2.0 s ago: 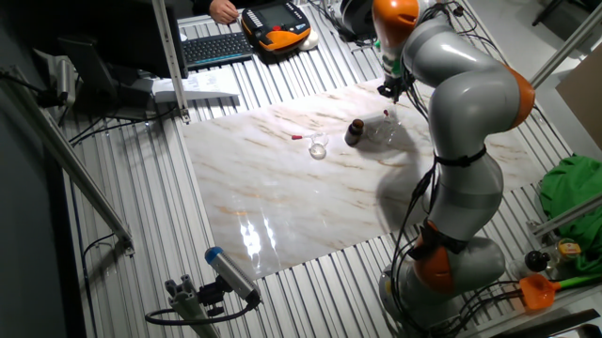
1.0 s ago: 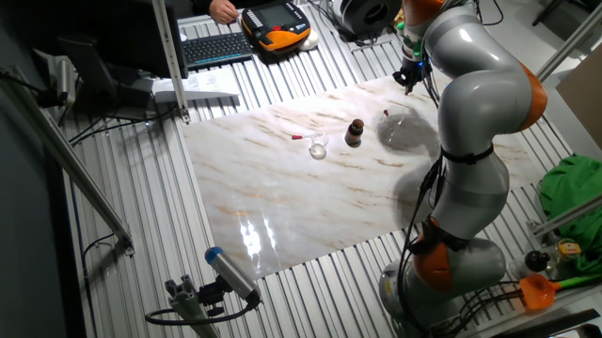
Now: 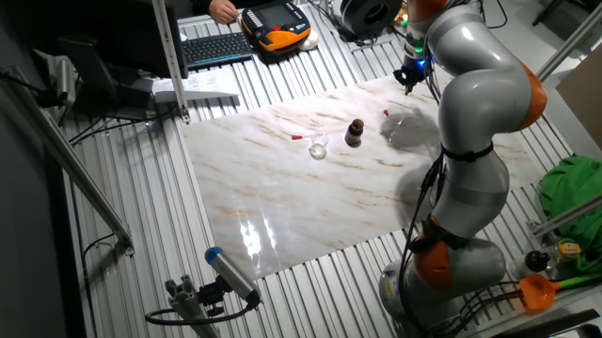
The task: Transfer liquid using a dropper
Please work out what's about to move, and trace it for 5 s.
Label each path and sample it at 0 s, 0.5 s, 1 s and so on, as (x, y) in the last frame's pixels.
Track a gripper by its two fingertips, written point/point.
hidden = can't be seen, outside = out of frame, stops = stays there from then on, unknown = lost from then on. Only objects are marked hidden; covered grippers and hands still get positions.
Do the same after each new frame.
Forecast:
glass dropper with red bulb: (403, 102) (401, 102) (401, 101) (402, 100) (406, 96) (407, 94) (406, 94) (404, 94) (403, 94) (395, 92) (387, 91)
gripper: (406, 90)/(406, 90) (405, 90)/(406, 90) (405, 90)/(406, 90) (406, 89)/(406, 89) (412, 82)/(413, 82) (411, 82)/(412, 82) (411, 82)/(412, 81) (411, 82)/(412, 81) (411, 82)/(412, 81) (404, 78)/(404, 78) (390, 72)/(390, 72)

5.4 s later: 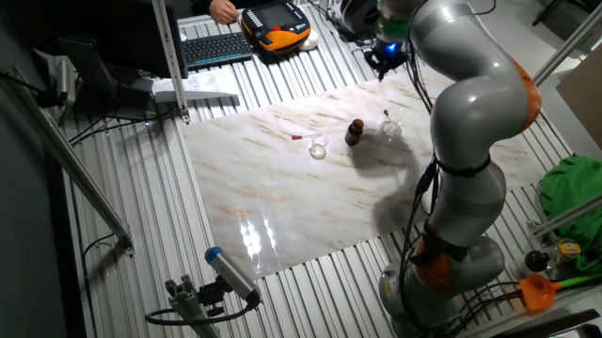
glass dropper with red bulb: (380, 90) (364, 98) (356, 105) (356, 110) (357, 112) (357, 115) (357, 119) (357, 121) stops
gripper: (378, 77)/(379, 77) (362, 87)/(363, 87) (351, 94)/(352, 94) (353, 99)/(354, 99) (354, 104)/(355, 104) (355, 107)/(356, 107) (356, 111)/(357, 111) stops

